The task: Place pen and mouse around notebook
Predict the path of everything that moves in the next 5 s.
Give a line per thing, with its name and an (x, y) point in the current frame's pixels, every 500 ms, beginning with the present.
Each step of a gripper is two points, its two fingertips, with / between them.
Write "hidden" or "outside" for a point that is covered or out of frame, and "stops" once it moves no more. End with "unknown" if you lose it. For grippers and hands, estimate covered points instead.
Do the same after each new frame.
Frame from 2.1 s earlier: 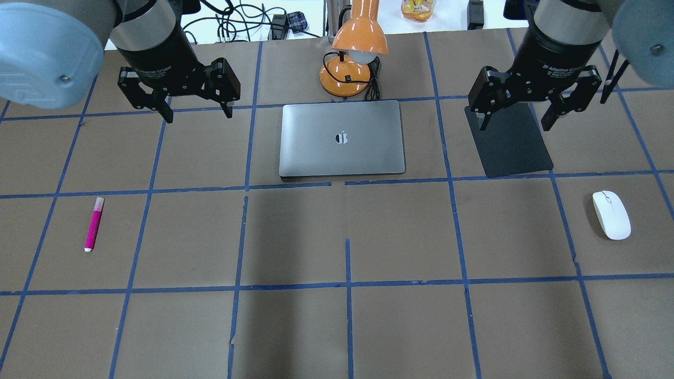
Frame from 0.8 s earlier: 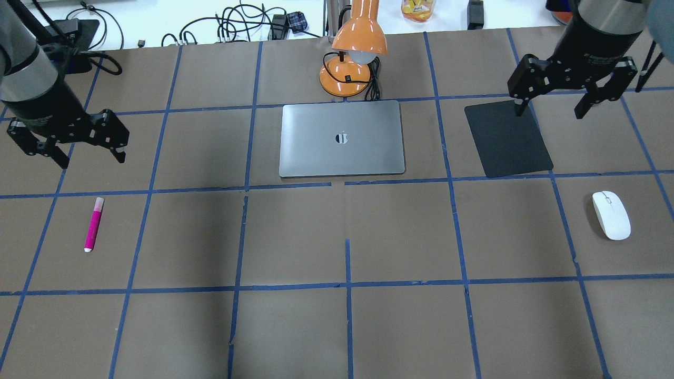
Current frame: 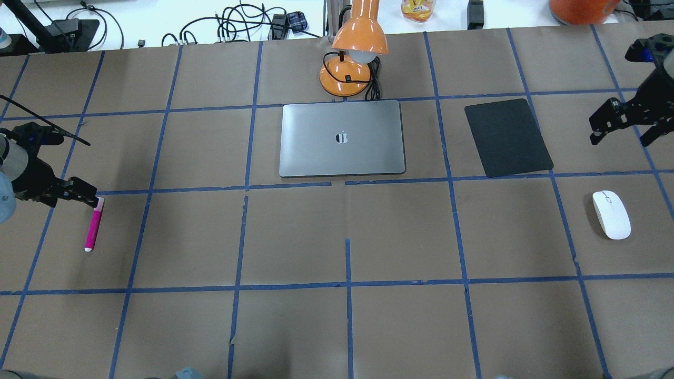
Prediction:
pink pen: (94, 224) (94, 224) (96, 224) (136, 210) (177, 197) (277, 207) (332, 234) (349, 234) stops
white computer mouse: (611, 215) (611, 215) (611, 215) (611, 215) (611, 215) (616, 216) (620, 205) (610, 200) stops
robot's left gripper: (64, 209)/(101, 209) (78, 217)/(110, 216) (88, 219)/(108, 218) (100, 218)/(107, 216) (159, 196)/(165, 192) (271, 207)/(276, 201) (325, 239)/(327, 232) (341, 236)/(342, 229) (342, 238)/(343, 231) (324, 225)/(343, 195) (259, 189)/(303, 169)
robot's right gripper: (601, 156)/(645, 155) (596, 182)/(635, 178) (591, 193)/(629, 190) (591, 201)/(628, 197) (591, 205)/(627, 202) (599, 208)/(624, 206) (603, 199)/(630, 196) (588, 175)/(614, 172) (576, 174)/(601, 168) (583, 186)/(617, 175) (583, 195)/(616, 184)

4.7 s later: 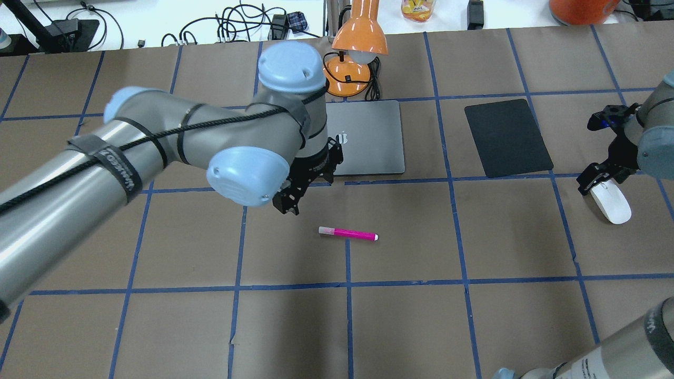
white computer mouse: (610, 200) (610, 200) (610, 202) (607, 191) (575, 155) (524, 124) (513, 127) (507, 130) stops
robot's left gripper: (292, 208)/(325, 180) (224, 168)/(274, 158) (184, 142)/(237, 144) (178, 140)/(232, 141) stops
robot's right gripper: (582, 192)/(616, 181) (585, 196)/(617, 185) (590, 196)/(612, 189) (592, 189)/(614, 182) (555, 148)/(578, 142) (507, 117)/(530, 114) (496, 118)/(518, 117) (492, 123)/(514, 122) (493, 117)/(529, 115) (507, 116)/(552, 116) (499, 158)/(554, 162)

